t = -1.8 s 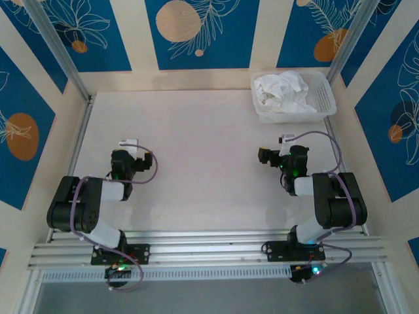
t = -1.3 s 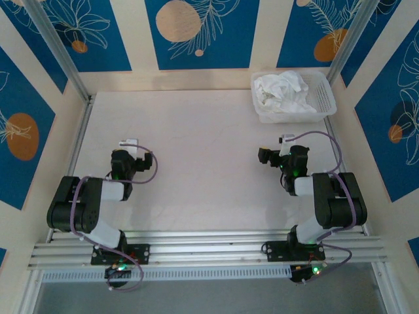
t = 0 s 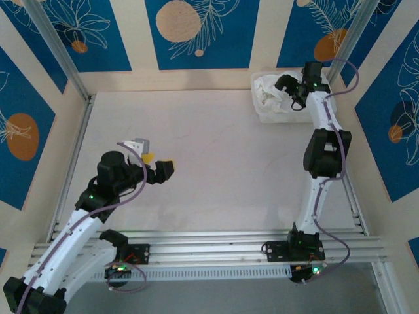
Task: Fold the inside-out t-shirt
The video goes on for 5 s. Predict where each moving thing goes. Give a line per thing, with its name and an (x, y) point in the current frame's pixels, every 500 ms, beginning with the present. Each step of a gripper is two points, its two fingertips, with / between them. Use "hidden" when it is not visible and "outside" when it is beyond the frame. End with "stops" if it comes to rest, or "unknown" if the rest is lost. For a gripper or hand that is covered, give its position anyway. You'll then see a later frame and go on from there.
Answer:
white t-shirt: (282, 94) (279, 88) (255, 91) (217, 144) (202, 177) (204, 175) (209, 171) (209, 170) (205, 151) (206, 155) (209, 179)
robot's left gripper: (155, 155)/(173, 161) (156, 157)/(175, 161) (156, 152)/(173, 157) (147, 158)/(168, 159) (168, 172)/(181, 171) (189, 178)/(189, 178) (180, 160)/(189, 159) (187, 180)/(194, 182) (142, 118)/(143, 118) (152, 163)/(161, 161) (139, 172)/(153, 166)
robot's right gripper: (280, 85)/(297, 97) (276, 86)/(276, 86) (263, 10)/(263, 10) (222, 99)/(231, 102) (226, 164)/(237, 168) (219, 164)/(220, 164) (253, 141)/(254, 142) (255, 135)/(255, 135) (301, 117)/(301, 117) (275, 179)/(275, 179) (238, 153)/(246, 155)

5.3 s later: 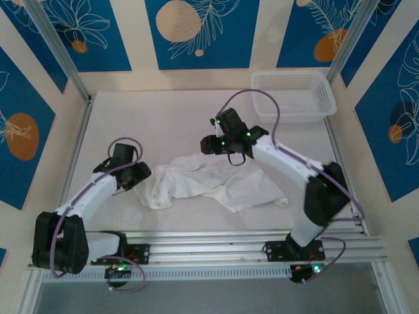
white t-shirt: (209, 179) (209, 179) (202, 170) (173, 131) (184, 161) (189, 176) (188, 175) (190, 151) (190, 141) (186, 181) (189, 189)
robot's left gripper: (134, 181)/(146, 173) (138, 185)/(149, 173) (141, 164)/(141, 163) (104, 115)/(104, 115) (116, 127)/(116, 127) (137, 161)/(137, 161) (137, 162)/(138, 161) (116, 115)/(116, 114) (86, 97)/(87, 97) (132, 160)/(133, 159) (123, 176)/(133, 166)
robot's right gripper: (204, 147)/(216, 146) (207, 156)/(220, 156) (221, 147)/(221, 147) (248, 111)/(248, 111) (262, 138)/(263, 138) (244, 167)/(251, 171) (230, 174)/(238, 176) (254, 126)/(255, 126) (283, 124)/(283, 123) (242, 190)/(248, 192) (223, 164)/(234, 165)

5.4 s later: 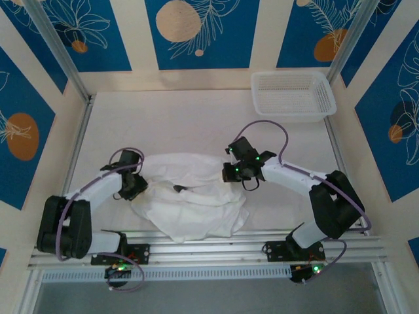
white t-shirt: (191, 195) (195, 172) (198, 149) (201, 134) (199, 150) (198, 157) stops
robot's left gripper: (136, 193)/(141, 190) (115, 118)/(116, 117) (86, 93)/(86, 93) (126, 77)/(128, 76) (136, 80)/(154, 73) (150, 134)/(170, 140) (185, 188)/(199, 208) (183, 190)/(198, 210) (184, 190)/(199, 210) (190, 196)/(202, 217) (192, 187)/(205, 204)
robot's right gripper: (225, 176)/(226, 176) (254, 126)/(255, 127) (276, 116)/(277, 116) (260, 56)/(260, 56) (241, 67)/(253, 75) (234, 160)/(247, 167) (230, 213)/(242, 217) (232, 216)/(235, 217) (233, 214)/(234, 215) (230, 198)/(230, 198) (229, 189)/(229, 190)

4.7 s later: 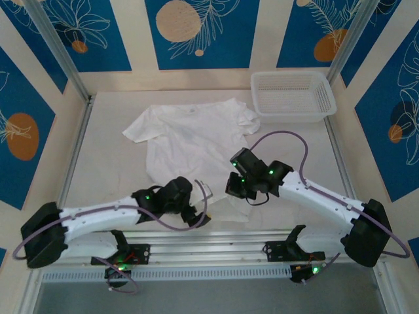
white t-shirt: (197, 156) (197, 156) (198, 154) (200, 152) (202, 144) (202, 141) (200, 140) (197, 140) (200, 132) (200, 131) (200, 143)
robot's left gripper: (197, 193)/(209, 215) (182, 180)/(191, 187) (192, 176)/(193, 176) (194, 159)/(194, 159) (211, 141)/(212, 141) (208, 132)/(209, 132) (217, 116)/(217, 116) (220, 114)/(221, 114) (229, 126)/(229, 126) (206, 129)/(206, 129) (241, 139)/(241, 139)
robot's right gripper: (229, 191)/(229, 191) (235, 187)/(235, 187) (204, 205)/(212, 202) (201, 173)/(202, 172) (209, 148)/(209, 147) (200, 147)/(201, 147) (195, 148)/(196, 148) (183, 154)/(184, 153) (177, 151)/(178, 152) (184, 139)/(184, 140) (185, 147)/(185, 147)

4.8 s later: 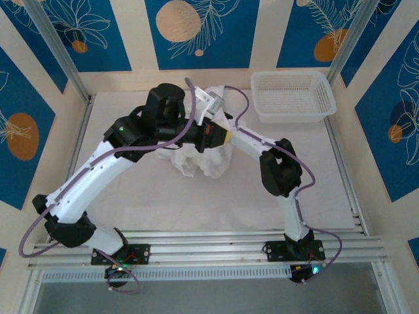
white t-shirt: (199, 134) (202, 158) (201, 166) (204, 170) (207, 175) (211, 179) (225, 154) (244, 129) (249, 120) (236, 134) (223, 148)
robot's left gripper: (230, 135)/(231, 135) (253, 151)/(253, 151) (240, 119)/(240, 119) (242, 112)/(242, 113) (177, 106)/(178, 106) (161, 153)/(163, 153) (176, 128)/(191, 127) (199, 173)/(213, 174) (185, 167)/(202, 169) (215, 134)/(226, 131) (217, 131)/(217, 131)
robot's right gripper: (181, 136)/(182, 136) (187, 149)/(188, 149) (187, 166)/(194, 165) (186, 164)/(193, 163) (209, 171)/(209, 171) (214, 146)/(214, 146) (221, 126)/(222, 126) (242, 92)/(242, 92) (249, 84)/(249, 84) (231, 106)/(231, 107) (243, 124)/(244, 124)

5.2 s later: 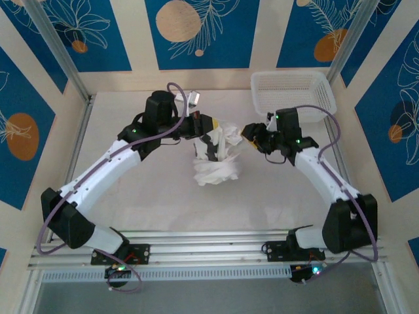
white t-shirt: (217, 153) (208, 154) (203, 106) (187, 123) (181, 150) (175, 164) (175, 164) (178, 164) (179, 164) (181, 165) (183, 166)
robot's left gripper: (216, 124)/(216, 124) (217, 123)/(217, 123) (185, 35)/(185, 35) (201, 67)/(201, 67) (170, 121)/(170, 121) (126, 167)/(139, 161) (162, 167)/(177, 164) (146, 156)/(146, 156) (135, 151)/(150, 148) (172, 162)/(192, 172) (180, 155)/(180, 155)
robot's right gripper: (242, 133)/(249, 139) (214, 160)/(232, 166) (234, 179)/(246, 183) (211, 139)/(229, 138) (185, 166)/(191, 164) (186, 151)/(199, 147) (198, 160)/(213, 160) (215, 167)/(216, 167) (207, 161)/(207, 161) (206, 151)/(206, 151) (214, 153)/(214, 153)

